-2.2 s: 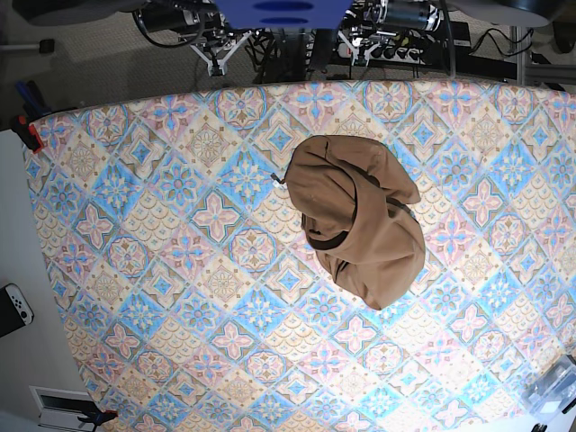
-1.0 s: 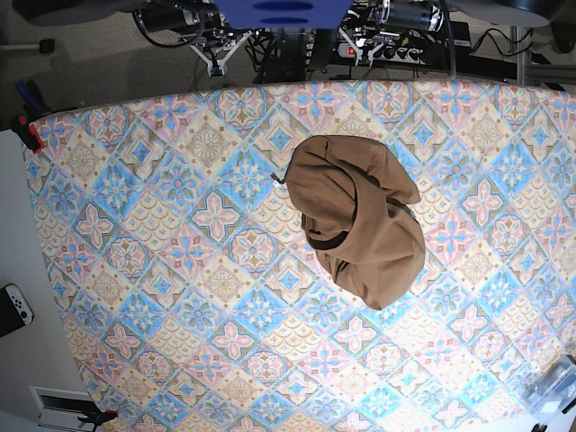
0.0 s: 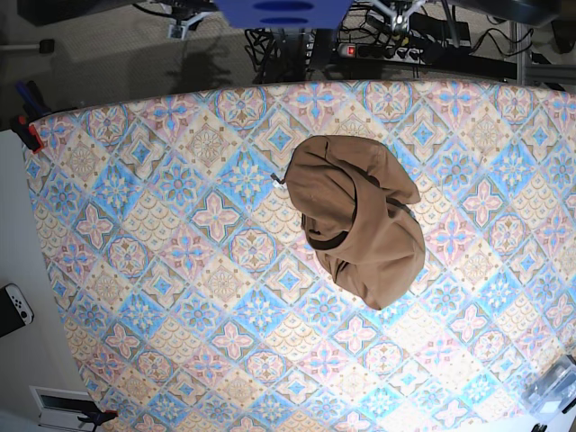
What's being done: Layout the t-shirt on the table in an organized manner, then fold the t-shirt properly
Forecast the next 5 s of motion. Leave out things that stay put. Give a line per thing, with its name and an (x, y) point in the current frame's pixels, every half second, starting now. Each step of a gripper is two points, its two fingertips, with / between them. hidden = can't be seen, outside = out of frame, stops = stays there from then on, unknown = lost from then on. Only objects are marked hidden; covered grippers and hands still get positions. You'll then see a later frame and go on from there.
brown t-shirt: (358, 216) (358, 216) (358, 216) (358, 216) (358, 216) (358, 216) (358, 216) (358, 217) (350, 228) (337, 247) (310, 265)
robot's left gripper: (387, 27)/(387, 27) (393, 30)/(392, 30) (397, 57)/(396, 57) (412, 98)/(409, 98) (430, 152)/(419, 152) (413, 155)/(391, 146) (379, 163)/(361, 150) (350, 161)/(349, 160) (327, 188)/(326, 187) (288, 282)/(287, 281) (188, 353)/(187, 351)
robot's right gripper: (190, 25)/(190, 25) (173, 13)/(173, 13) (168, 31)/(168, 31) (153, 50)/(153, 50) (203, 81)/(180, 83) (248, 79)/(222, 87) (248, 75)/(222, 82) (198, 126)/(171, 130) (200, 113)/(174, 117) (200, 106)/(175, 109) (202, 100)/(177, 103)

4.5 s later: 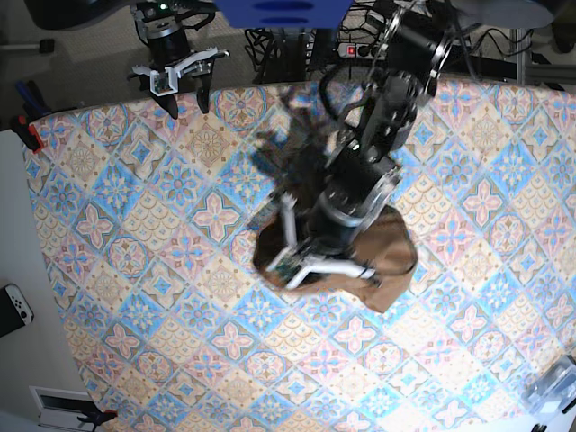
brown t-shirt: (337, 247) (310, 265) (294, 273) (281, 279) (281, 279) (281, 279) (281, 279) (281, 279) (281, 279) (276, 274) (253, 254)
robot's left gripper: (288, 282)/(287, 281) (188, 353)/(187, 351) (188, 369)/(165, 341) (298, 330)/(273, 311) (440, 236)/(413, 227) (460, 203)/(433, 199) (457, 199)/(431, 194) (455, 198)/(428, 194) (455, 199)/(428, 195) (454, 197)/(428, 193) (420, 215)/(394, 207)
robot's right gripper: (200, 106)/(175, 109) (202, 100)/(177, 103) (208, 100)/(183, 102) (209, 137)/(183, 139) (230, 179)/(205, 185) (245, 186)/(221, 193) (255, 211)/(231, 219) (244, 214)/(220, 222) (239, 217)/(216, 226) (237, 231)/(236, 231) (162, 174)/(160, 174)

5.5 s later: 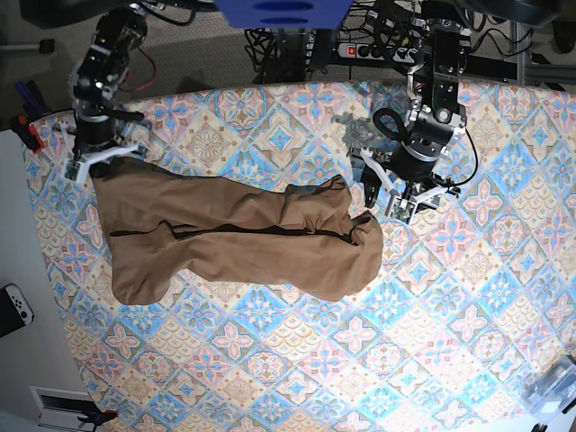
brown t-shirt: (230, 234) (230, 234) (229, 236) (237, 247) (250, 261) (254, 262) (256, 262) (256, 254) (256, 243) (251, 244) (247, 245)
robot's left gripper: (398, 221)/(371, 212) (387, 245)/(364, 235) (374, 259)/(367, 255) (373, 358)/(372, 358) (377, 356)/(347, 345) (387, 303)/(355, 287) (395, 247)/(364, 233) (373, 244)/(371, 243) (384, 233)/(382, 232) (382, 304)/(353, 280) (404, 273)/(364, 247)
robot's right gripper: (102, 167)/(101, 167) (108, 172)/(107, 171) (108, 171)/(107, 171) (108, 171)/(107, 170) (109, 170)/(108, 170) (123, 174)/(122, 174) (124, 175)/(123, 174) (124, 175)/(123, 175) (125, 176)/(123, 176) (145, 180)/(144, 180) (146, 180)/(145, 179)

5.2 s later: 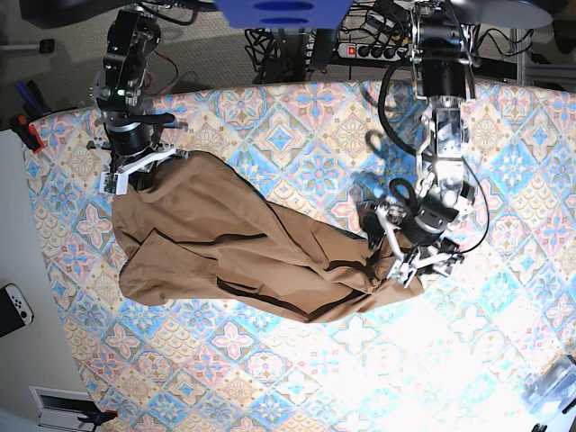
brown t-shirt: (245, 246) (241, 247) (243, 247) (274, 239) (279, 223) (285, 207) (287, 201) stops
robot's left gripper: (408, 272)/(370, 250) (402, 292)/(379, 278) (403, 294)/(402, 294) (429, 222)/(428, 221) (435, 164)/(433, 163) (436, 154)/(424, 145) (445, 166)/(413, 147) (454, 169)/(421, 153) (454, 169)/(421, 153) (452, 167)/(417, 154) (442, 142)/(442, 142)
robot's right gripper: (146, 179)/(145, 179) (146, 179)/(145, 179) (141, 180)/(139, 179) (114, 166)/(113, 166) (121, 155)/(120, 154) (126, 141)/(125, 141) (150, 138)/(130, 138) (164, 136)/(139, 141) (173, 124)/(150, 126) (157, 127)/(156, 128) (157, 127)/(156, 127)

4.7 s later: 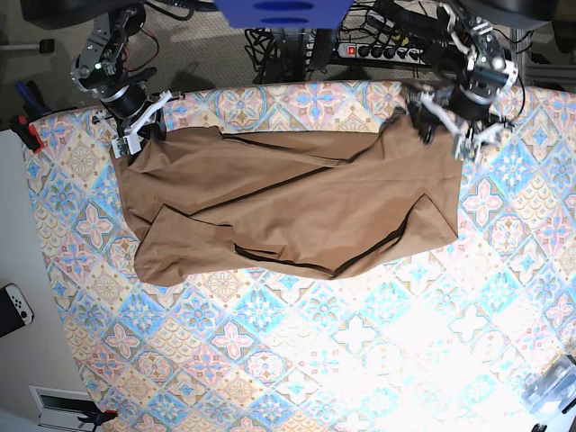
brown t-shirt: (288, 199) (290, 197) (289, 198) (289, 198) (288, 199) (287, 201) (291, 194) (295, 186) (297, 184) (296, 192) (302, 211)
robot's left gripper: (460, 159)/(428, 149) (441, 135)/(433, 133) (457, 110)/(430, 110) (425, 119)/(401, 121) (425, 135)/(399, 136) (422, 156)/(410, 156) (432, 133)/(431, 133) (472, 111)/(471, 111) (481, 133)/(480, 133) (469, 148)/(468, 148) (465, 170)/(464, 169)
robot's right gripper: (157, 127)/(156, 127) (158, 127)/(157, 127) (158, 127)/(157, 127) (157, 126)/(156, 126) (159, 125)/(158, 126) (171, 126)/(170, 126) (166, 126)/(165, 126) (168, 103)/(166, 103) (161, 96)/(160, 96) (160, 116)/(159, 116) (154, 180)/(153, 181)

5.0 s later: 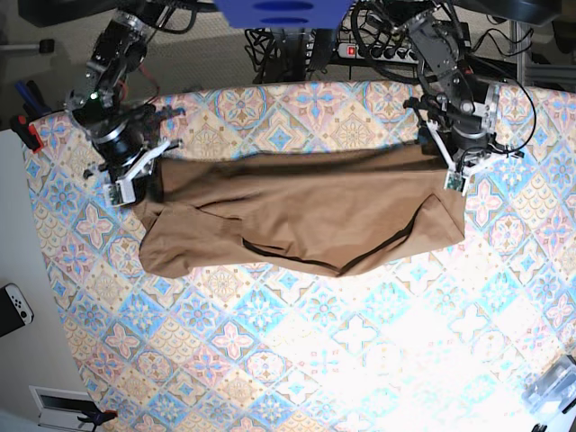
robot's left gripper: (466, 171)/(464, 171) (462, 177)/(461, 176) (453, 175)/(451, 174) (474, 173)/(447, 165) (496, 178)/(455, 174) (514, 177)/(472, 175) (511, 173)/(469, 171) (512, 173)/(469, 171) (512, 172)/(469, 170) (510, 166)/(467, 164) (508, 168)/(466, 166)
robot's right gripper: (154, 185)/(152, 185) (167, 153)/(166, 154) (158, 176)/(157, 176) (171, 172)/(155, 174) (155, 197)/(131, 200) (125, 166)/(103, 164) (130, 153)/(110, 148) (140, 146)/(120, 142) (124, 165)/(102, 163) (143, 147)/(125, 143) (165, 154)/(147, 152)

